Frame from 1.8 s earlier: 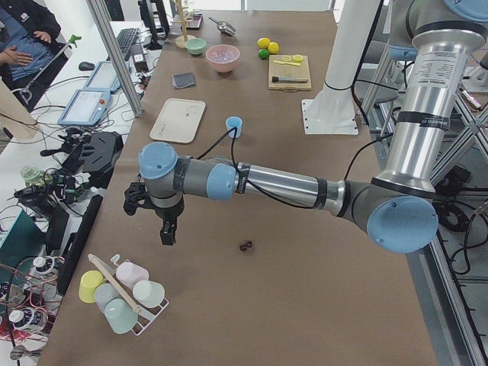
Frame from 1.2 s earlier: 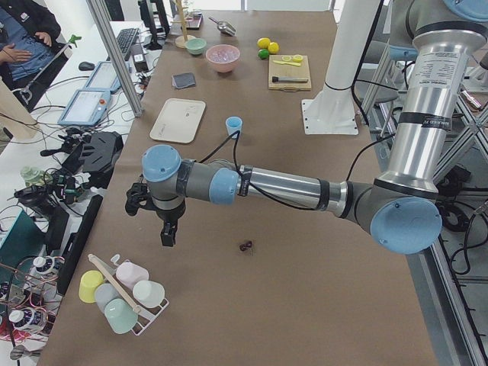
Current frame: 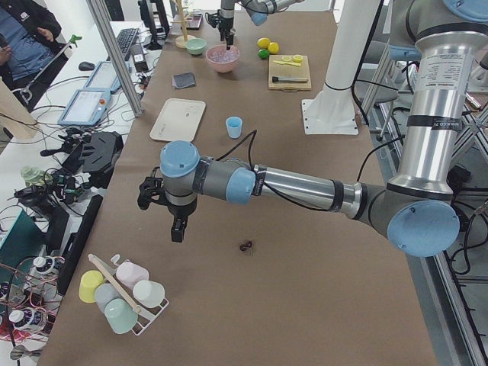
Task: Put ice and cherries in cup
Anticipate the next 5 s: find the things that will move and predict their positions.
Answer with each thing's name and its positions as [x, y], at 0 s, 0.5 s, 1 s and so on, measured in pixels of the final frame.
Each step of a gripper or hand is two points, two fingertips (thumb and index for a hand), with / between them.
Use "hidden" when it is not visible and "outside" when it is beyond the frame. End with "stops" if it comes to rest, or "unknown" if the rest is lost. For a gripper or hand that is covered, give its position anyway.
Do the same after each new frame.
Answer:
clear ice cube: [226, 58] [226, 58] [226, 58] [226, 58] [226, 58] [226, 58] [226, 58] [225, 57] [221, 54] [216, 54] [221, 79]
hand on the left: [8, 47]/[11, 52] [8, 47]/[11, 53] [9, 45]/[17, 52] [12, 44]/[25, 50] [14, 44]/[27, 49] [13, 44]/[27, 49] [12, 44]/[26, 48] [9, 40]/[22, 44] [5, 32]/[13, 37] [3, 31]/[8, 36] [3, 43]/[6, 47]
hand on the right: [39, 30]/[47, 39] [34, 34]/[40, 44] [32, 35]/[36, 45] [32, 34]/[35, 44] [32, 35]/[36, 44] [37, 32]/[38, 40] [42, 29]/[40, 36] [41, 28]/[39, 35] [33, 28]/[34, 37] [19, 18]/[17, 27] [28, 25]/[28, 34]
robot's right gripper: [228, 50]/[223, 41] [233, 57]/[227, 49] [232, 57]/[229, 54] [233, 58]/[230, 53] [229, 58]/[226, 53] [226, 57]/[223, 52] [226, 58]/[223, 54] [226, 58]/[224, 55] [222, 55]/[220, 52] [214, 52]/[212, 49] [224, 78]/[224, 75]

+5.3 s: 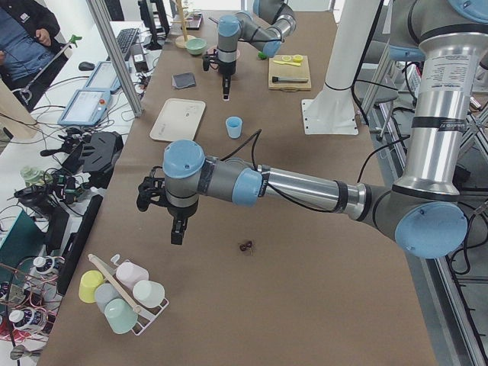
clear ice cube: [226, 99] [231, 113] hidden hidden hidden hidden hidden hidden hidden hidden hidden
hand on the left: [2, 52]/[5, 56] [13, 50]/[19, 56] [19, 63]/[21, 70] [26, 82]/[20, 92] [25, 85]/[20, 93] stops
hand on the right: [37, 33]/[40, 41] [32, 35]/[35, 43] [32, 36]/[35, 44] [34, 38]/[37, 45] [34, 38]/[38, 45] [35, 39]/[39, 46] [39, 41]/[44, 48] [43, 43]/[50, 51] [47, 45]/[55, 53] stops
robot's right gripper: [226, 99]/[226, 95] [230, 112]/[230, 109] [234, 115]/[234, 110] [227, 97]/[226, 88] [225, 65]/[222, 57] [226, 58]/[222, 50] [230, 57]/[226, 48] [232, 59]/[229, 51] [234, 60]/[231, 54] [233, 60]/[230, 54] [223, 52]/[220, 46]

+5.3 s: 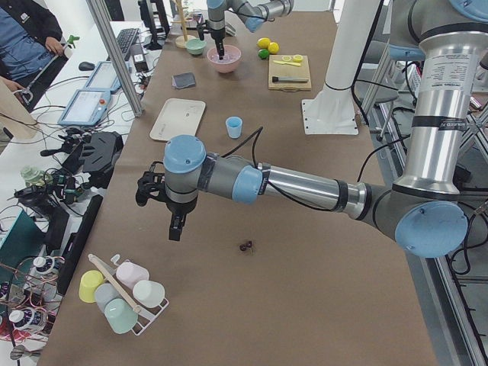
dark red cherries: [246, 246] [246, 246] [246, 246] [246, 246] [246, 246] [246, 246] hidden hidden hidden hidden [240, 236]
robot's left gripper: [176, 236]/[184, 209] [176, 235]/[183, 208] [176, 236]/[183, 209] [176, 237]/[183, 210] [176, 236]/[183, 209] [193, 243]/[199, 216] [225, 259]/[228, 234] [234, 265]/[235, 241] [234, 257]/[235, 236] [240, 251]/[241, 237] [241, 244]/[241, 238]
robot's right gripper: [221, 60]/[220, 54] [230, 102]/[230, 96] [234, 117]/[233, 111] [234, 120]/[234, 114] [234, 121]/[234, 112] [234, 99]/[233, 91] [230, 50]/[228, 44] [228, 14]/[225, 10] [232, 7]/[229, 2] stops

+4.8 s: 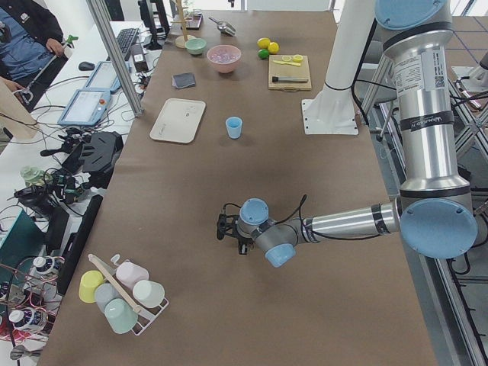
dark red cherries: [246, 246] [234, 225] [222, 199] [203, 135] [216, 120] [228, 108] [230, 112] [231, 120] [232, 124] hidden hidden
hand on the right: [48, 47]/[58, 55] [48, 47]/[58, 55] [48, 47]/[58, 55] [48, 47]/[58, 55] [48, 47]/[58, 55] [48, 47]/[58, 55] [48, 47]/[58, 55] [48, 47]/[58, 55] [48, 47]/[58, 55] [48, 45]/[58, 52] [50, 38]/[57, 44]
robot's left gripper: [240, 247]/[241, 239] [241, 239]/[242, 234] [217, 202]/[218, 197] [198, 137]/[198, 132] [220, 110]/[218, 106] [223, 112]/[222, 109] [226, 114]/[224, 110] [228, 120]/[224, 108] [220, 141]/[217, 126] [184, 185]/[187, 165] [173, 259]/[182, 232]

